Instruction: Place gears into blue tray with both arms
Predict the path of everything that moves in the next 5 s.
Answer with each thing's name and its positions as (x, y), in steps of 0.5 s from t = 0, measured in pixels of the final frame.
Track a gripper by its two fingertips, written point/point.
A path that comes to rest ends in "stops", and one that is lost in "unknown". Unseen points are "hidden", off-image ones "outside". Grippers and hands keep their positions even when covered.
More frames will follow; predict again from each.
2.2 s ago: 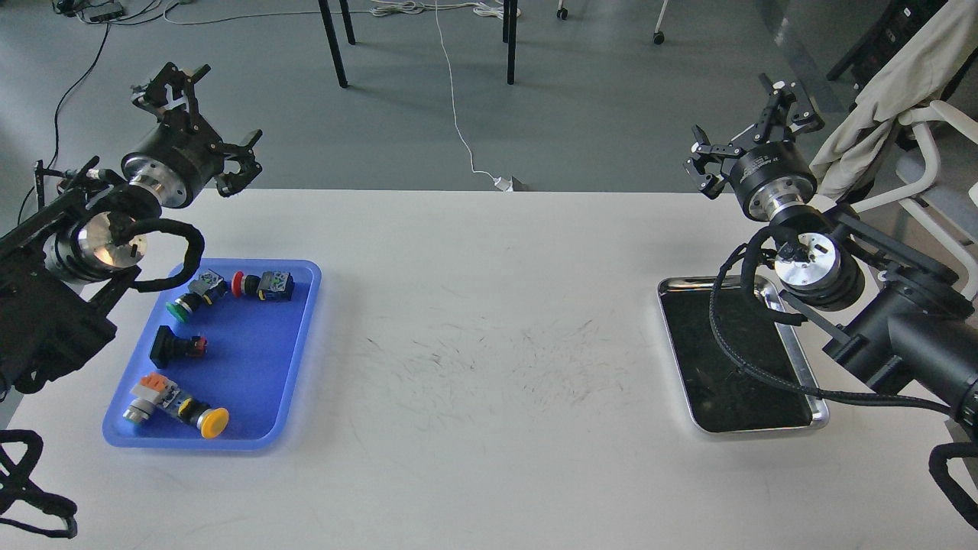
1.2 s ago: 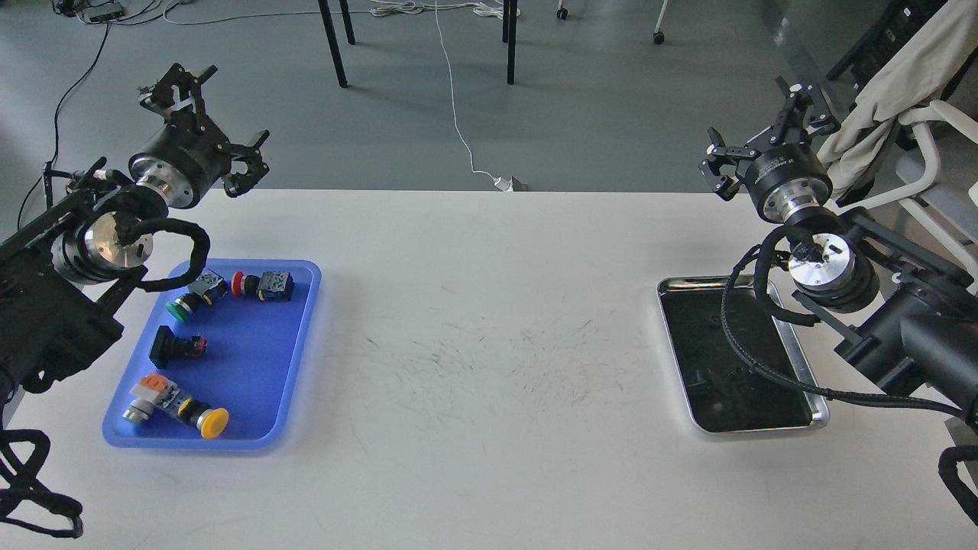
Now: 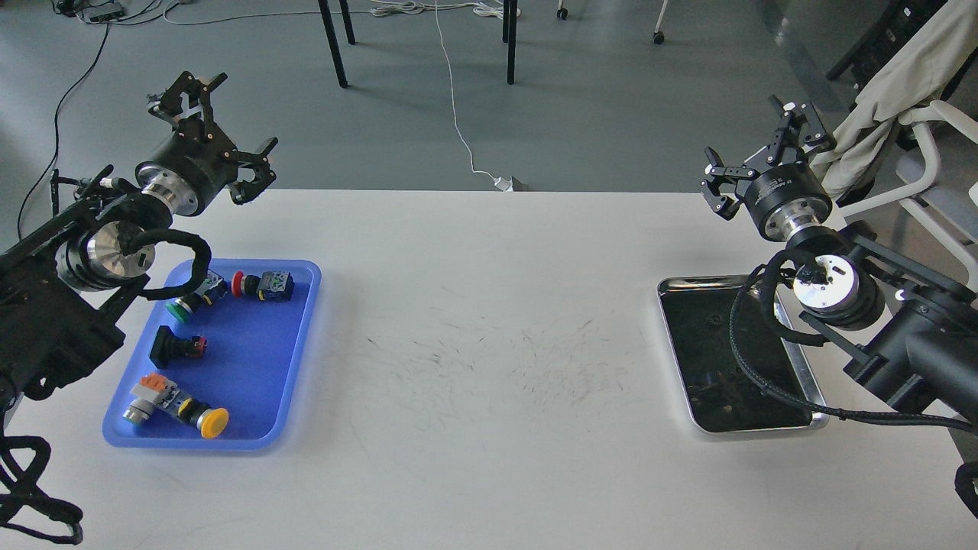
robot's left gripper: (219, 82)/(268, 139) (224, 82)/(273, 139) (229, 84)/(278, 140) (224, 79)/(274, 135) (222, 75)/(273, 132) (224, 75)/(275, 131) (223, 73)/(275, 130) (217, 70)/(269, 127) (209, 63)/(263, 120) (203, 61)/(257, 119) (193, 60)/(248, 118)
robot's right gripper: (771, 99)/(712, 145) (778, 99)/(720, 148) (800, 116)/(774, 180) (790, 179)/(813, 227) (786, 167)/(824, 202) (804, 153)/(846, 188) (769, 214)/(825, 207) (745, 237)/(799, 224) (715, 290)/(761, 258) (731, 307)/(773, 270) (706, 325)/(743, 291)

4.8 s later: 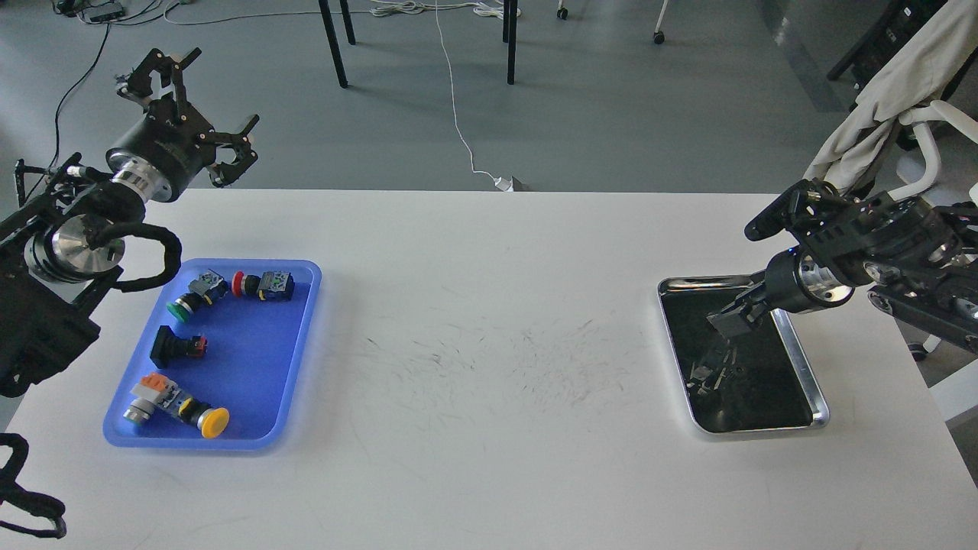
small black gear: (715, 321) (715, 321) (715, 321) (715, 321) (715, 321) (714, 322) (674, 291) (632, 257) (538, 251) (459, 268) (401, 325)
robot's left gripper: (194, 58)/(249, 116) (192, 63)/(248, 121) (192, 71)/(247, 128) (189, 71)/(244, 128) (187, 70)/(242, 128) (186, 71)/(241, 128) (186, 71)/(241, 129) (176, 68)/(232, 126) (147, 58)/(206, 118) (133, 54)/(193, 115) (114, 47)/(176, 109)
robot's right gripper: (717, 318)/(756, 284) (702, 333)/(736, 302) (703, 333)/(732, 308) (698, 333)/(726, 309) (708, 331)/(730, 313) (711, 329)/(723, 320) (714, 319)/(717, 317) (645, 257)/(645, 257) (540, 244)/(540, 243) (439, 259)/(440, 258) (391, 324)/(391, 323)

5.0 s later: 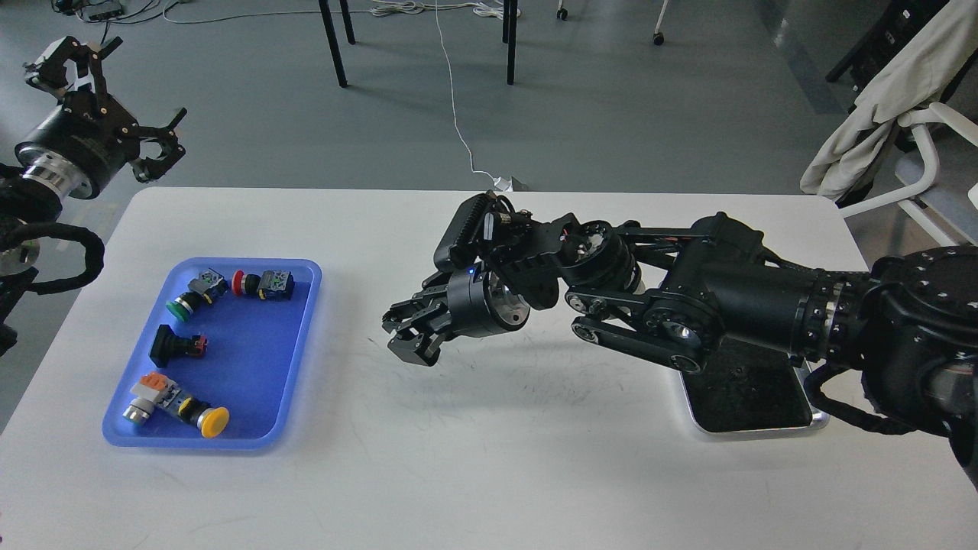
small black gear: (396, 330) (415, 362) (444, 364) (456, 362) (426, 399) (443, 414) (451, 396) (455, 380) stops
robot's left gripper: (112, 46)/(174, 109) (84, 37)/(149, 102) (62, 30)/(131, 96) (55, 28)/(124, 94) (53, 27)/(123, 93) (34, 22)/(107, 89) (29, 20)/(103, 88) (25, 19)/(100, 87) outside/(71, 94) (50, 58)/(96, 131) (159, 94)/(171, 162)
robot's right gripper: (392, 329)/(392, 328) (411, 361)/(411, 360) (443, 362)/(443, 361) (458, 354)/(458, 354) (416, 398)/(416, 398) (440, 414)/(441, 413) (450, 406)/(456, 389) (449, 396)/(464, 366) (411, 320)/(441, 286) (394, 210)/(439, 188) (531, 96)/(578, 102)

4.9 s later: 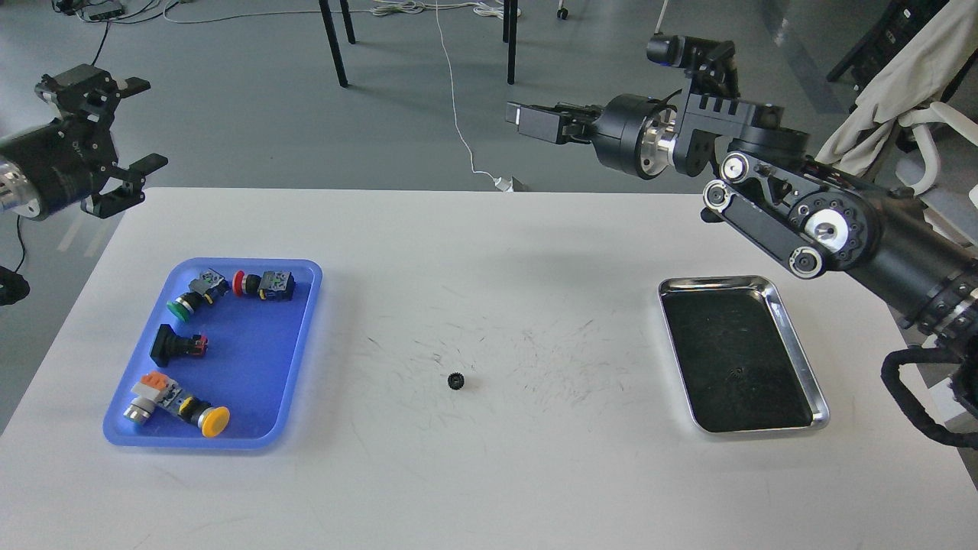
robot's left gripper: (138, 87)/(158, 157) (175, 134)/(173, 197) (278, 194)/(243, 229) (304, 214)/(265, 239) (357, 259)/(319, 251) (395, 322)/(359, 294) (462, 367)/(431, 321) (506, 393)/(480, 337) (499, 368)/(470, 321) (465, 365)/(435, 320) (485, 385)/(458, 336)
robot's right gripper: (507, 113)/(553, 113) (665, 46)/(700, 76) (785, 32)/(800, 83) (851, 63)/(845, 123) (856, 62)/(839, 125) (854, 96)/(827, 158) (858, 91)/(825, 153) (874, 82)/(836, 145) (909, 129)/(882, 192) (911, 141)/(892, 205) (915, 124)/(903, 189)

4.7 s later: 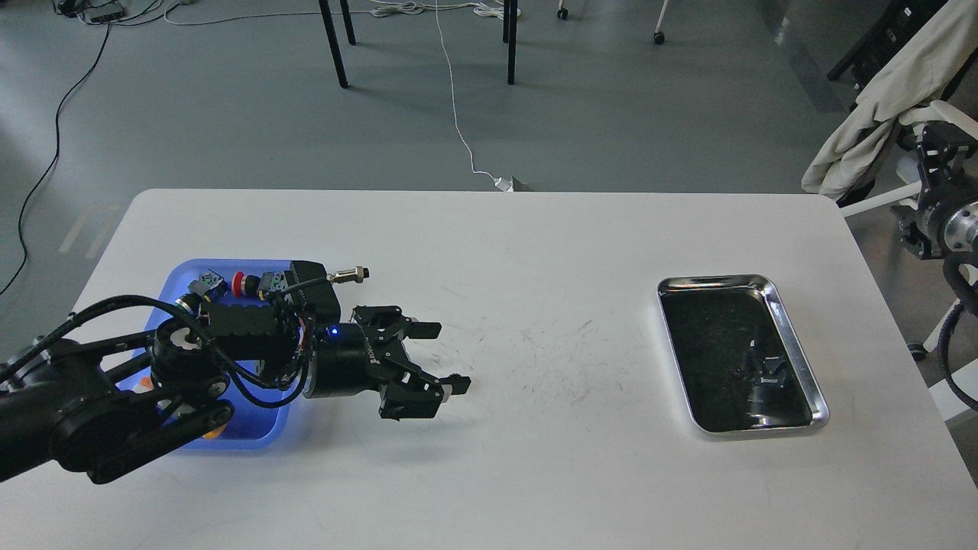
robot's left gripper: (467, 382)/(439, 334) (496, 384)/(468, 335) (501, 384)/(473, 336) (485, 375)/(456, 327) (469, 380)/(440, 335) (451, 392)/(421, 349) (462, 421)/(436, 372) (472, 389)/(449, 337) (474, 396)/(454, 346) (475, 391)/(458, 348) (475, 395)/(461, 358)
robot's right gripper: (912, 137)/(898, 201) (931, 110)/(914, 177) (955, 45)/(918, 117) outside/(931, 70) (965, 50)/(928, 118) (950, 99)/(919, 163) (956, 118)/(926, 180) stops

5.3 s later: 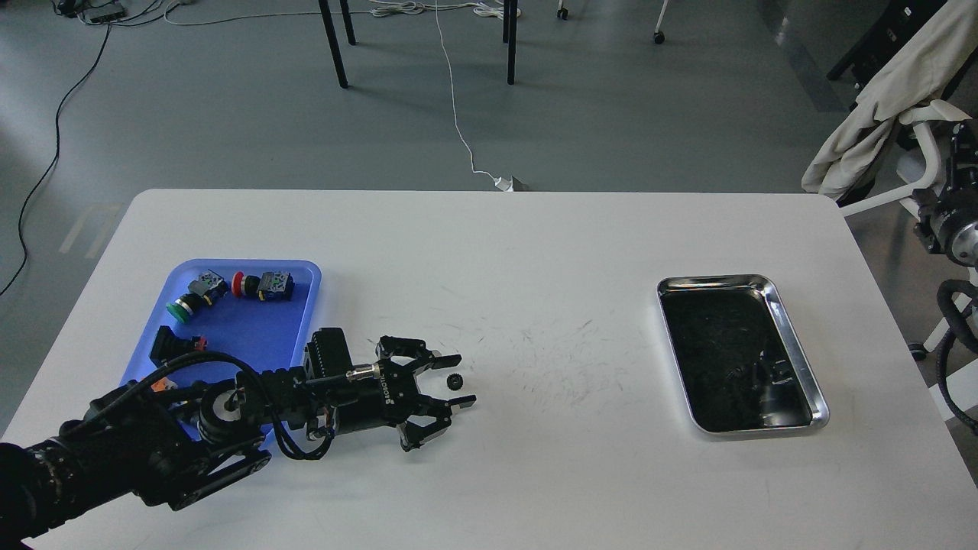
small black gear: (455, 380) (455, 380) (457, 387) (418, 334) (356, 290) (259, 326) (238, 336) stops
robot's left gripper: (473, 400)/(461, 366) (467, 398)/(457, 373) (466, 391)/(463, 386) (444, 375)/(442, 370) (361, 286)/(359, 281) (268, 329)/(265, 324) (239, 342)/(236, 337) (263, 342)/(260, 337) (261, 345)/(252, 329) (255, 345)/(243, 326) (256, 311)/(230, 278)

